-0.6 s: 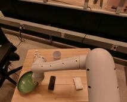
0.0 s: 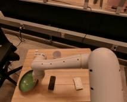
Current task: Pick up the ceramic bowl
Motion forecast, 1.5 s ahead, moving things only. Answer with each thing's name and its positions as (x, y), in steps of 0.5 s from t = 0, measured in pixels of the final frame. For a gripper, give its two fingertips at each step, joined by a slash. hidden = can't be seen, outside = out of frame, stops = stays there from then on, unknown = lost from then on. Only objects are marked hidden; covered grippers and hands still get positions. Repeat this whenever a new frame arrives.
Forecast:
green ceramic bowl: (29, 81) (30, 79) (31, 77) (32, 76)
robot's right gripper: (39, 83)/(36, 83) (40, 81)/(37, 81) (41, 79)/(38, 78) (41, 78)/(38, 78)

